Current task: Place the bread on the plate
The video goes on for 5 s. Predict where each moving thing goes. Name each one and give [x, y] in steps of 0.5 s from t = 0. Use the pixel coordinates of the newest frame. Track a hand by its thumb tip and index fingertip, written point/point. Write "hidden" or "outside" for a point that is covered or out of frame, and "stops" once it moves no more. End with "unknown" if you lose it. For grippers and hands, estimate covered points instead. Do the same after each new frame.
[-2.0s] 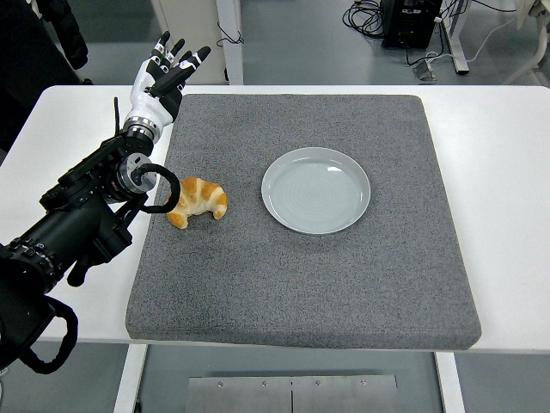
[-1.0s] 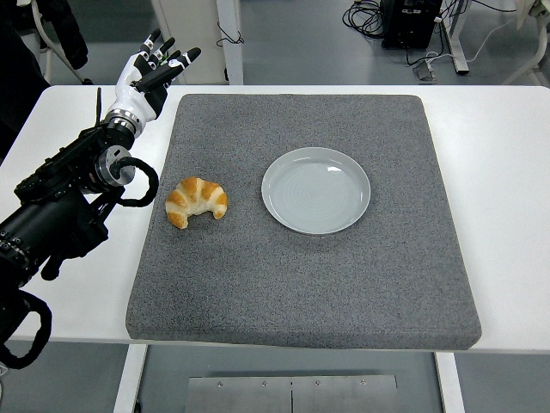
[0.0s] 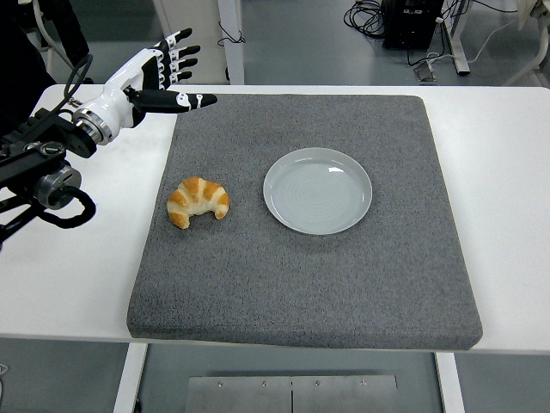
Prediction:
croissant: [197, 200] [197, 200] [197, 200] [197, 200] [197, 200] [195, 199] [193, 198] [193, 193] [190, 132] [195, 83] [225, 55]
white and black robot hand: [216, 99]/[190, 31] [191, 131]/[181, 47] [181, 186]/[192, 106] [191, 210]/[208, 133] [194, 214]/[210, 140] [195, 215]/[209, 143] [194, 215]/[209, 179] [194, 209]/[209, 176] [192, 150]/[205, 114] [199, 103]/[210, 64] [228, 76]/[240, 34]

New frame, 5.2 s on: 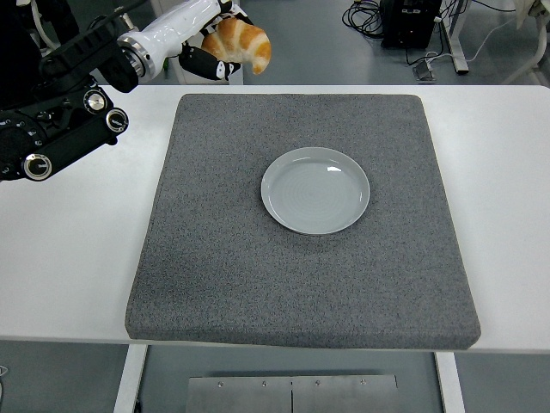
croissant: [236, 45] [294, 84] [327, 130] [331, 162] [325, 178] [319, 184] [318, 188] stops
white and black robot hand: [239, 65]/[252, 23] [293, 105]/[316, 66] [321, 147]/[352, 115] [325, 176]/[356, 149] [318, 191]/[347, 166] [313, 197]/[341, 172] [312, 201]/[340, 176] [312, 202]/[342, 172] [313, 203]/[348, 165] [320, 207]/[359, 155] [332, 181]/[363, 112]

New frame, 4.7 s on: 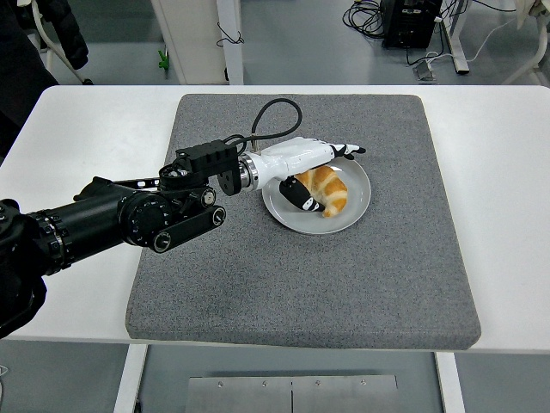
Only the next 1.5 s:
white and black robot hand: [324, 209]/[364, 151] [336, 165]/[362, 91] [322, 105]/[312, 34] [265, 45]/[223, 1]

